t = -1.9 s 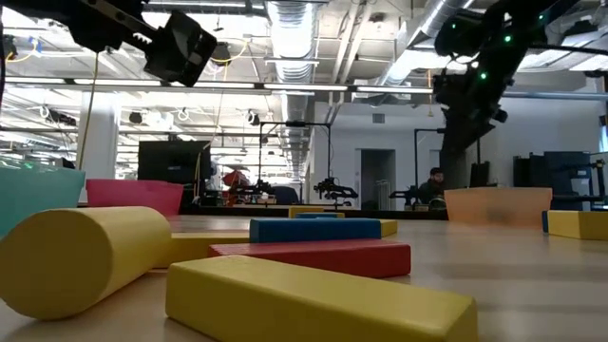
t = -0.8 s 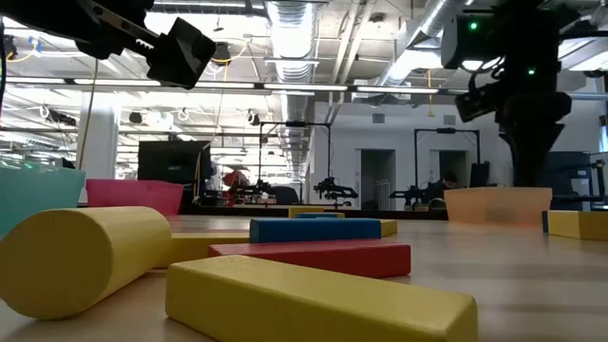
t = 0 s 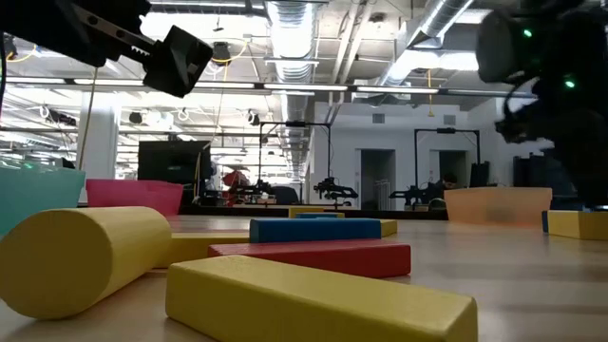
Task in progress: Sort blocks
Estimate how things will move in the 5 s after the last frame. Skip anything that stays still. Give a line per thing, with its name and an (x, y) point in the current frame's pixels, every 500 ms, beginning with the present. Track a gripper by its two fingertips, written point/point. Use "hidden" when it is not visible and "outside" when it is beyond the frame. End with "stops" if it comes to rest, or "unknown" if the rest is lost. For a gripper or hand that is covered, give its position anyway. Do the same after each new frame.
yellow rectangular block: (581, 224) (551, 224) (532, 223) (525, 223) (506, 222) (485, 222) (478, 221) (473, 218) (466, 214) (459, 209) (412, 135)
robot's left gripper: (176, 91)/(82, 57) (175, 92)/(79, 64) (174, 92)/(79, 62) (176, 90)/(82, 58) (176, 90)/(81, 58) (175, 91)/(81, 58) (175, 92)/(81, 59) (175, 92)/(81, 58) (175, 92)/(81, 58) (202, 101)/(136, 86) (282, 43)/(267, 30)
robot's right gripper: (598, 209)/outside (567, 226)/(588, 226) (568, 230)/(575, 226) (553, 228)/(549, 220) (537, 227)/(530, 217) (494, 219)/(491, 211) (466, 210)/(468, 208) (467, 211)/(452, 202) (481, 221)/(465, 215) (463, 218)/(457, 216) (383, 124)/(379, 125)

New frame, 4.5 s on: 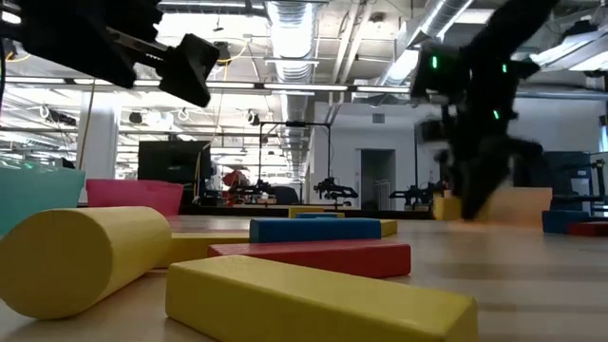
yellow rectangular block: (459, 209) (412, 135) (365, 61) (325, 13) (302, 8) (302, 9) (299, 9) (291, 8) (283, 6) (193, 55) (81, 99)
robot's left gripper: (202, 101)/(136, 86) (282, 43)/(267, 30) (297, 14)/outside (298, 2)/outside outside (299, 0)/outside outside outside outside (216, 34)/(206, 30) (80, 98)/(63, 93)
robot's right gripper: (463, 218)/(457, 216) (383, 124)/(379, 125) (336, 43)/(333, 47) (323, 2)/(321, 8) outside outside/(284, 4) (288, 9)/(288, 14) (289, 13)/(289, 18) (304, 59)/(312, 70) (323, 84)/(327, 91) (326, 85)/(329, 92)

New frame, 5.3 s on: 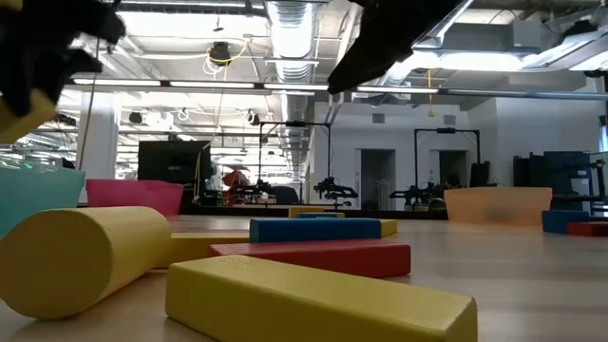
robot's left gripper: (38, 120)/(17, 116) (0, 158)/outside (41, 148)/(12, 146) (138, 19)/outside (122, 46)/(63, 4) (73, 57)/outside (34, 35)/outside outside outside outside outside
robot's right gripper: (329, 84)/(330, 91) (334, 84)/(333, 91) (335, 85)/(334, 91) (373, 66)/(351, 82) (438, 40)/(383, 75) (453, 86)/(370, 128) outside/(371, 76) (502, 113)/(374, 167) (494, 131)/(369, 181) (422, 149)/(339, 183) (366, 167)/(317, 186)

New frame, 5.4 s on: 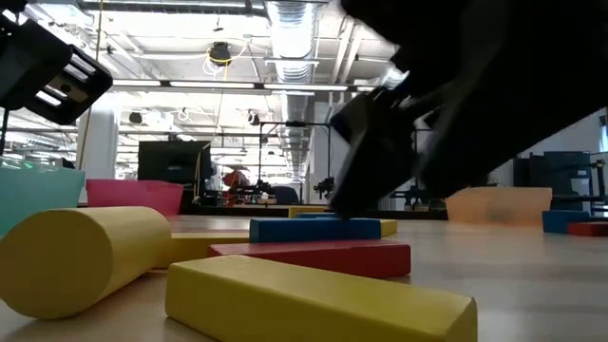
long blue block: (315, 232) (308, 231) (298, 230) (298, 230) (298, 230) (300, 229) (304, 229) (312, 230) (312, 229) (293, 201) (263, 154)
flat yellow block: (198, 249) (196, 248) (196, 248) (196, 248) (196, 248) (191, 246) (189, 245) stops
robot's left gripper: outside (1, 107)/outside (15, 109)/outside (23, 110)/outside (36, 112)/outside (47, 113)/outside (48, 112)/outside (48, 111)/outside (78, 115)/outside (163, 110)/(112, 84) (212, 104)/(182, 83)
robot's right gripper: (415, 201)/(335, 219) (391, 195)/(328, 207) (345, 215)/(320, 214) (335, 172)/(307, 174) (327, 210)/(298, 205) (327, 229)/(317, 226) (333, 233)/(324, 232) (351, 245)/(331, 240) (331, 236)/(327, 235) (323, 228)/(319, 226) (275, 154)/(273, 153)

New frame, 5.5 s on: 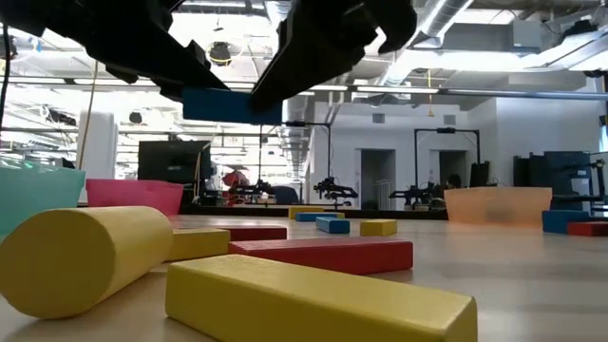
long blue block: (233, 106) (236, 106) (241, 112) (254, 95) (283, 33) hidden hidden hidden hidden hidden (443, 123)
robot's left gripper: (230, 100)/(209, 85) (232, 107)/(218, 97) (234, 103)/(232, 102) (242, 91)/(239, 91) (279, 34)/(279, 33) outside outside outside outside outside (266, 57)/(255, 41)
robot's right gripper: (253, 103)/(253, 103) (255, 104)/(255, 104) (258, 112)/(259, 112) (273, 87)/(274, 89) (337, 13)/(338, 22) outside outside outside outside (362, 55)/(363, 56) (440, 126)/(441, 125)

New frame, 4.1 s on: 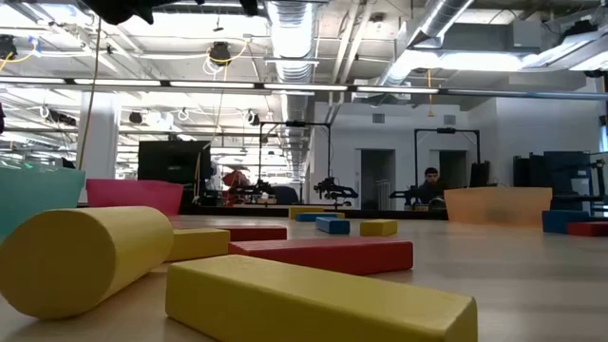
long blue block: hidden (421, 102) (453, 133) (492, 169) (509, 185) hidden hidden hidden hidden hidden hidden
yellow cylinder: (85, 260) (85, 260) (85, 260) (85, 260) (85, 260) (85, 260) (85, 260) (85, 260) (90, 258) (110, 251) (113, 253)
robot's left gripper: outside outside (263, 65)/(251, 49) (248, 97)/(234, 84) (247, 99)/(233, 84) (242, 101)/(223, 81) (216, 144)/(171, 119) (163, 199)/(68, 177) (189, 220)/(107, 227) (192, 210)/(106, 218) (174, 198)/(81, 204)
robot's right gripper: outside (381, 75)/(381, 75) (450, 137)/(451, 136) (491, 177)/(493, 175) (499, 187)/(505, 183) (490, 189)/(502, 182) (469, 166)/(481, 162) (454, 143)/(462, 141) (447, 136)/(453, 136) (441, 131)/(447, 132) (438, 123)/(438, 128)

